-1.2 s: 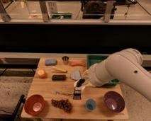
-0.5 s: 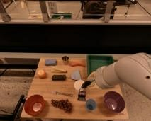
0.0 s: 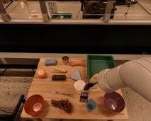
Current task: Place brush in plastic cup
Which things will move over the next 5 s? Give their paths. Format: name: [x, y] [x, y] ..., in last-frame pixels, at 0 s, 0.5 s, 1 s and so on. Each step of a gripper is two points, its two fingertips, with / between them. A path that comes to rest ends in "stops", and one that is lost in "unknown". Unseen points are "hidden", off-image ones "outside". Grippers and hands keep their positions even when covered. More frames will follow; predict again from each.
black-handled paintbrush: [86, 93] [89, 94] [91, 96] [92, 98] [93, 99] [93, 99] [92, 100] [92, 101] stops
robot's right gripper: [92, 84]/[92, 83] [94, 86]/[93, 84] [98, 89]/[97, 87] [99, 90]/[99, 89] [101, 91]/[100, 89] [100, 91]/[100, 89] [99, 92]/[99, 90] [99, 93]/[99, 91] stops

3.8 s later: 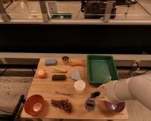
robot's right gripper: [99, 93]/[99, 92] [98, 93]/[98, 91] [98, 92]/[98, 91] [98, 98]/[98, 86] [98, 97]/[98, 90] [98, 95]/[98, 93] [97, 95]/[97, 94] stops

